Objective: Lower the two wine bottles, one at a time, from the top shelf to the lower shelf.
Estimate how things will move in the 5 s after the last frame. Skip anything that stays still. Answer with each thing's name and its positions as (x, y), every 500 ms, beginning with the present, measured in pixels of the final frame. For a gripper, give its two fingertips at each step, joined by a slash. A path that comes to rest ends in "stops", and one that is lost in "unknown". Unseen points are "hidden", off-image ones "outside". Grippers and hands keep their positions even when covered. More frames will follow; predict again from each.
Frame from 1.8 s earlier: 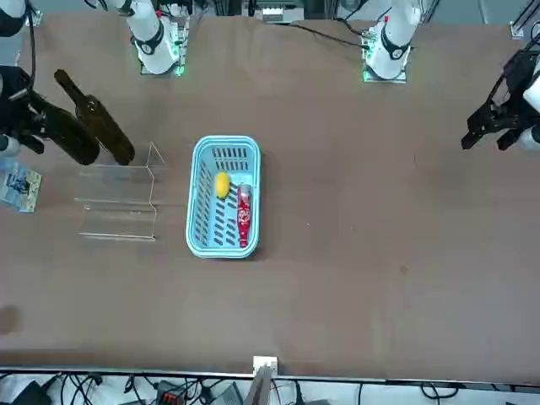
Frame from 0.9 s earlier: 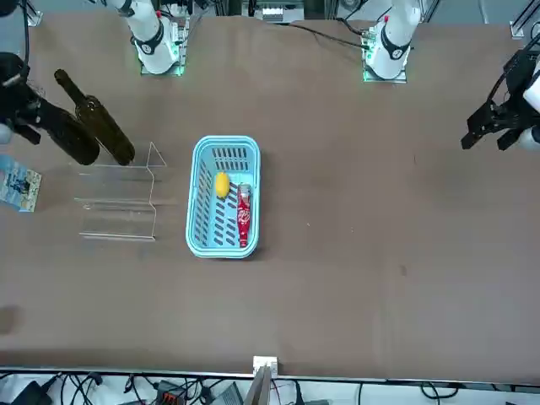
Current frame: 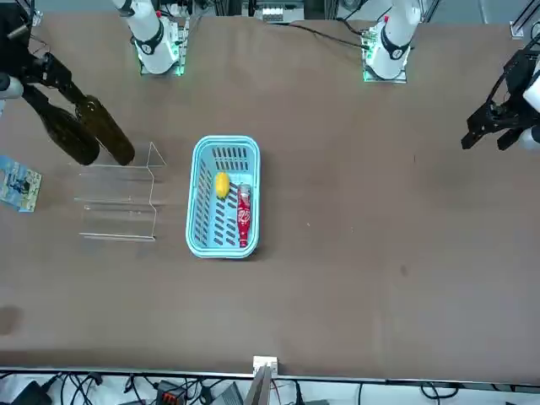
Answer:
left gripper: (46, 104)/(80, 101) (55, 99)/(85, 94) (57, 94)/(88, 91) (56, 89)/(85, 86) (56, 87)/(84, 85) (56, 86)/(83, 85) (57, 87)/(83, 85) (57, 88)/(83, 86) (57, 89)/(83, 88) stops

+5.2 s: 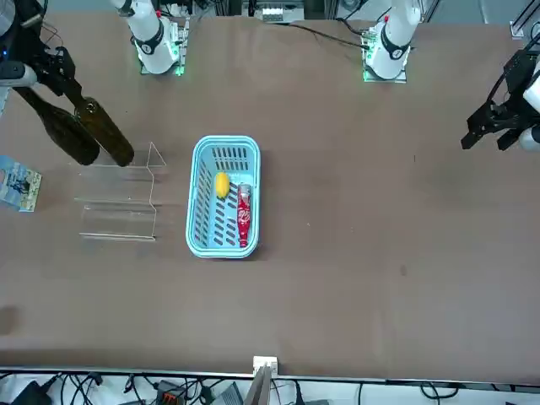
amber wine bottle with square shoulders: (97, 123) (96, 126) (89, 146) (81, 169) (84, 192) (93, 206) (105, 206) (112, 203) stops
left gripper: (60, 94)/(80, 91) (59, 96)/(79, 94) (50, 117)/(70, 114) (38, 143)/(59, 139) (44, 169)/(65, 163) (55, 187)/(76, 180) (71, 192)/(90, 183) (79, 191)/(97, 182) (80, 191)/(99, 181) (71, 191)/(101, 177) (51, 191)/(83, 175)

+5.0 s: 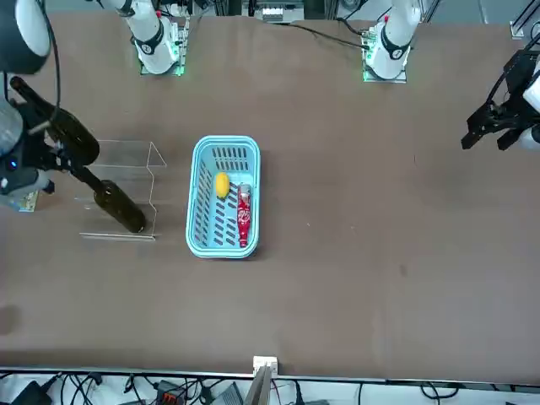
left gripper: (51, 191)/(83, 175) (30, 168)/(67, 157) (7, 128)/(43, 118) (0, 100)/(28, 96) (0, 95)/(33, 90) (7, 92)/(40, 88) (8, 91)/(40, 88) (11, 93)/(41, 89) (12, 95)/(40, 91) (14, 97)/(40, 93) (16, 98)/(39, 94)

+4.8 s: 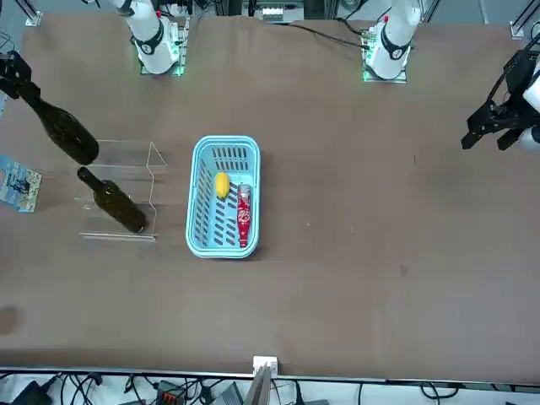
dark wine bottle with sloped shoulders: (61, 126) (60, 127) (49, 140) (39, 167) (42, 193) (53, 204) (62, 207) (71, 209) (75, 209) stops
left gripper: (16, 98)/(39, 94) (17, 99)/(39, 95) (8, 109)/(28, 104) (0, 136)/(17, 130) (1, 167)/(21, 159) (11, 184)/(33, 175) (22, 192)/(43, 182) (32, 197)/(52, 187) (36, 199)/(56, 188) (30, 198)/(56, 186) (23, 191)/(55, 178)

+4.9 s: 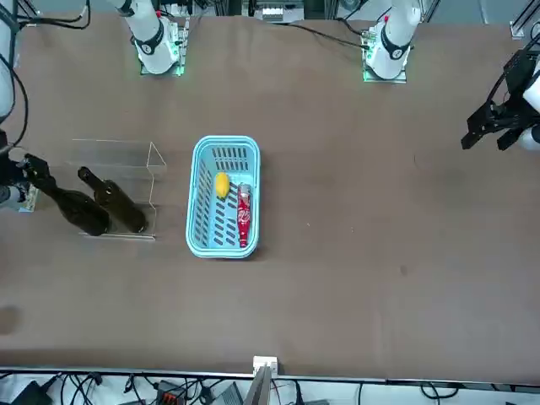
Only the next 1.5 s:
left gripper: (24, 197)/(56, 184) (20, 172)/(53, 162) (15, 147)/(50, 140) (11, 127)/(47, 123)

